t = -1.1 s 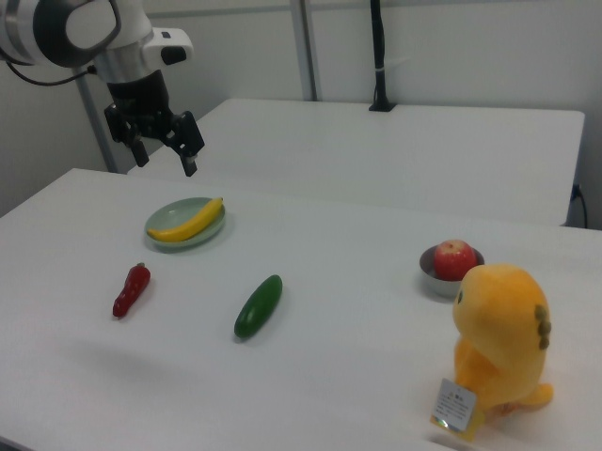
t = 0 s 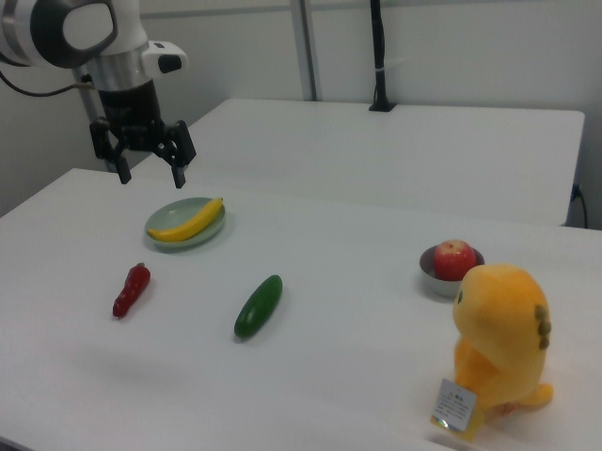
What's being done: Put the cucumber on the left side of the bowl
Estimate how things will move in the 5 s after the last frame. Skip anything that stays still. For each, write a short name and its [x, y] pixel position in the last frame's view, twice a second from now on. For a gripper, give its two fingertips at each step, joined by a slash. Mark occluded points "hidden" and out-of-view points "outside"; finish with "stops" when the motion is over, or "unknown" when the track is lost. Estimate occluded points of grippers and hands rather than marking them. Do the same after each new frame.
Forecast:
green cucumber: [259, 306] [259, 306] [259, 306] [261, 307] [263, 307] [278, 300] [316, 277] [346, 265] [361, 270] [377, 274] [380, 275]
gripper: [180, 185]/[131, 182] [191, 218]/[140, 217] [246, 246]/[200, 243] [276, 278]/[233, 275] [286, 306]/[246, 304] [280, 310]/[258, 308] [318, 280]/[296, 277] [371, 271]/[349, 268] [393, 274]/[371, 271] [395, 274]/[369, 271] [402, 265]/[362, 262]

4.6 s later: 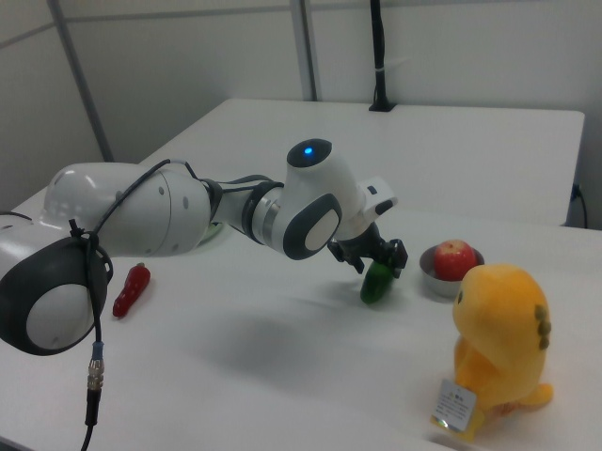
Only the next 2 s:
gripper: [397, 275]/[366, 271] [403, 259]/[362, 256] [351, 226]/[309, 216] [231, 191]/[192, 178] [152, 186]/[110, 176]

